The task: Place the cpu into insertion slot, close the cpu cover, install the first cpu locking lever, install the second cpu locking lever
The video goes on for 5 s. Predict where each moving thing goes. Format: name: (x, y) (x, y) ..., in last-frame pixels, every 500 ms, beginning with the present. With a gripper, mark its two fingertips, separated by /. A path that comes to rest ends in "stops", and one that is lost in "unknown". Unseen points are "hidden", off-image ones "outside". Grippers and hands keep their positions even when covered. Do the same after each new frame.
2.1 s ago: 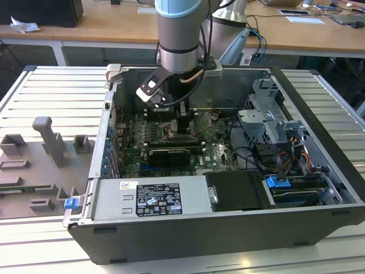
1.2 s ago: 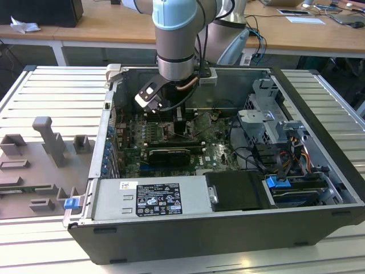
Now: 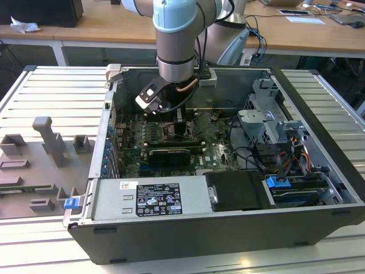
gripper: (179, 138)/(178, 127) (179, 139)/(178, 126) (179, 138)/(178, 125) (179, 134)/(178, 125) (179, 130)/(179, 128) (179, 128)/(179, 128) (179, 128)/(179, 128) (179, 125)/(179, 125) (181, 124)/(181, 124) (182, 120)/(182, 120) (184, 120)/(184, 120)

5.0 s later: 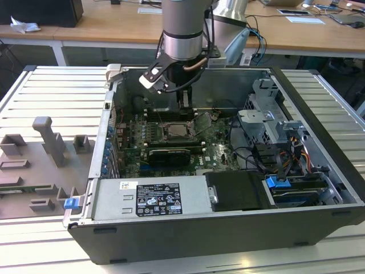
gripper: (184, 120)/(184, 120) (184, 120)/(184, 120) (186, 120)/(186, 120) (186, 120)/(186, 120) (187, 119)/(187, 119) (188, 115)/(188, 115) (195, 115)/(195, 115) (200, 116)/(200, 115) (206, 117)/(206, 117) (210, 117)/(210, 117) (214, 116)/(214, 116)

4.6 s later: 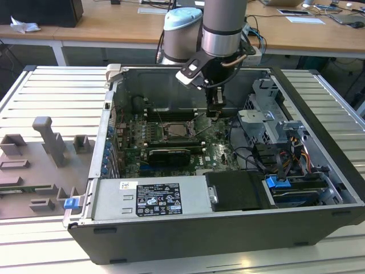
metal CPU socket cover: (200, 124) (200, 124) (200, 124) (200, 124) (198, 123) (196, 123) (195, 122) (193, 122) (187, 122) (183, 125) (179, 130)
gripper: (211, 117)/(211, 117) (214, 116)/(214, 116) (218, 117)/(218, 117) (217, 119)/(217, 119) (212, 119)/(212, 119) (209, 119)/(209, 119) (207, 119)/(207, 119) (202, 120)/(202, 119) (197, 120)/(196, 120) (193, 120)/(193, 120) (192, 122)/(192, 121)

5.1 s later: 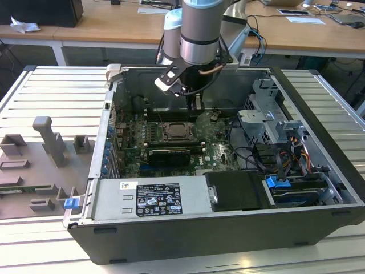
gripper: (191, 122)/(191, 122) (185, 123)/(185, 122) (180, 123)/(180, 123) (178, 123)/(178, 123) (177, 123)/(177, 123) (177, 122)/(177, 122) (177, 120)/(177, 119) (178, 115)/(178, 115) stops

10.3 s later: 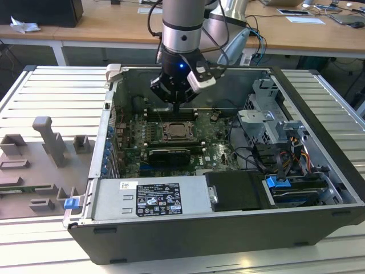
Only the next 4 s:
gripper: (176, 114)/(175, 114) (175, 114)/(175, 115) (168, 115)/(168, 115) (165, 115)/(165, 115) (157, 115)/(156, 115) (152, 115)/(152, 115) (151, 115)/(150, 115) (148, 115)/(148, 115) (148, 112)/(148, 112)

